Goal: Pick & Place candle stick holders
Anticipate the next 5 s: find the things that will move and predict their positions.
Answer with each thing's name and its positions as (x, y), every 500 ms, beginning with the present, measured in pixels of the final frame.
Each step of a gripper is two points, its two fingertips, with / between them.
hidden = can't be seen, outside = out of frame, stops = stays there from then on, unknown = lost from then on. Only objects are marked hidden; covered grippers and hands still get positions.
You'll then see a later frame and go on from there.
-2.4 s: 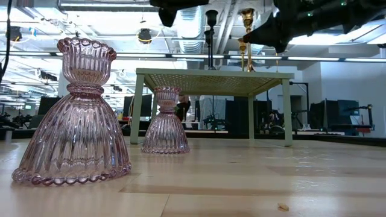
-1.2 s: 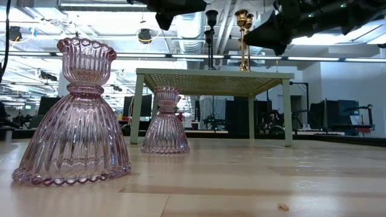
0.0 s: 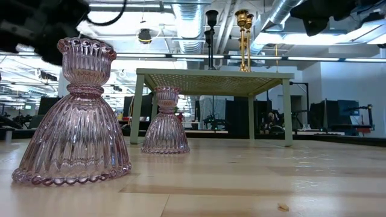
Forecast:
pink ribbed glass candle holder: (166, 122) (166, 122) (166, 122) (167, 122) (168, 122) (173, 122) (179, 122) (224, 122) (224, 122) (226, 122) (236, 123)
pink ribbed glass candle holder: (77, 117) (77, 117) (77, 117) (77, 117) (77, 117) (77, 117) (77, 117) (75, 115) (4, 111) stops
robot's left gripper: (107, 68)/(107, 68) (102, 80)/(102, 80) (123, 97)/(123, 97) (151, 101)/(151, 101) (161, 92)/(161, 92) (168, 95)/(168, 95) (175, 110)/(175, 110) (201, 108)/(201, 108) (199, 97)/(199, 97) (201, 98)/(197, 97) (218, 104)/(217, 103)
robot's right gripper: (292, 14)/(291, 15) (290, 11)/(290, 11) (291, 14)/(291, 14) (292, 17)/(292, 17) (293, 22)/(293, 22) (295, 27)/(295, 27) (296, 29)/(296, 29) (296, 29)/(296, 29) (297, 28)/(297, 28) stops

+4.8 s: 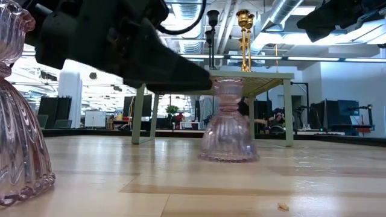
pink ribbed glass candle holder: (229, 122) (247, 123) (256, 123) (256, 123) (256, 123) (256, 123) (257, 119) (256, 121) (256, 121) (256, 111) (239, 81)
robot's left gripper: (212, 89)/(209, 84) (233, 117)/(237, 116) (243, 106)/(250, 98) (252, 94)/(262, 82) (252, 95)/(261, 84) (266, 106)/(279, 97) (269, 104)/(275, 100) (268, 107)/(274, 102) (268, 107)/(274, 102) (268, 107)/(275, 102) (259, 69)/(264, 60)

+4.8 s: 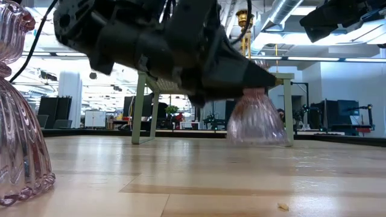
pink ribbed glass candle holder: (256, 105) (213, 45) (191, 13) (187, 25) (185, 46) (183, 68) (183, 68) (183, 68) (183, 69) (183, 68) (187, 66)
robot's left gripper: (267, 94)/(274, 88) (233, 30)/(235, 20) outside (189, 35)/(193, 33) (186, 54)/(190, 51) (185, 68)/(190, 66) (183, 69)/(190, 66) (183, 69)/(189, 66) (183, 68)/(189, 66) (184, 68)/(190, 65) (183, 69)/(193, 64)
robot's right gripper: (302, 24)/(302, 24) (302, 24)/(302, 24) (302, 24)/(302, 24) (302, 25)/(302, 25) (303, 28)/(303, 28) (303, 28)/(303, 28) (303, 29)/(303, 29) (303, 29)/(303, 29) (303, 29)/(303, 29) (303, 29)/(303, 29) (305, 32)/(305, 32)

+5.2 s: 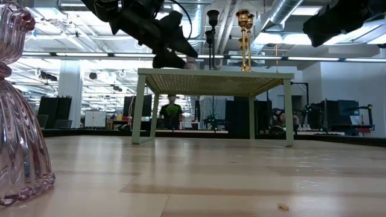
robot's left gripper: (189, 68)/(196, 59) (176, 49)/(180, 42) (163, 28)/(162, 14) (122, 23)/(119, 19) (64, 13)/(64, 13) (16, 47)/(15, 46) outside outside (19, 102)/outside (46, 83)/outside (83, 80)/outside
robot's right gripper: (305, 32)/(305, 32) (303, 28)/(303, 28) (301, 27)/(301, 27) (289, 20)/(289, 20) (290, 8)/(290, 8) outside outside outside outside outside outside

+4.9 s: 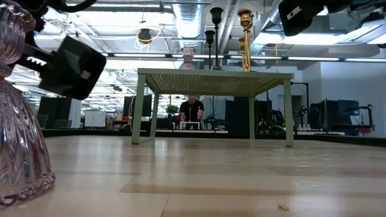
pink ribbed glass candle holder: (4, 111) (7, 113) (7, 113) (7, 113) (8, 110) (9, 107) (35, 97) (74, 80) (121, 51) (155, 29) (170, 35)
robot's left gripper: (79, 81)/outside (79, 95)/outside (86, 77)/outside (93, 114)/outside (73, 103)/outside (78, 99)/outside (108, 99)/(45, 76) (141, 63)/(110, 42) (175, 45)/(163, 28) (183, 15)/(180, 4) (187, 27)/(189, 21)
robot's right gripper: outside outside outside outside outside outside outside (283, 5)/(283, 5) (285, 12)/(285, 12) (287, 20)/(287, 20) (287, 23)/(287, 23)

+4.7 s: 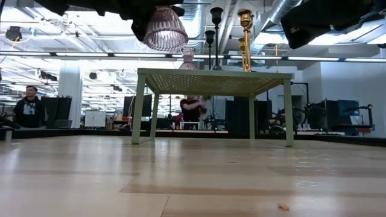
pink ribbed glass candle holder: (165, 22) (173, 43) (169, 53) (172, 58) stops
robot's left gripper: (186, 14)/(185, 4) (186, 36)/(189, 31) (183, 47)/(186, 43) (184, 59)/(188, 55) (182, 60)/(191, 51) (182, 60)/(191, 51) (167, 52)/(174, 42) (154, 47)/(150, 27) (149, 33)/(145, 23) (153, 22)/(151, 16) outside
robot's right gripper: (288, 22)/(288, 22) (288, 25)/(288, 25) (288, 25)/(288, 25) (288, 26)/(288, 26) (287, 27)/(287, 27) (287, 27)/(287, 27) (287, 28)/(287, 28) (287, 28)/(287, 28) (287, 8)/(287, 8) outside outside

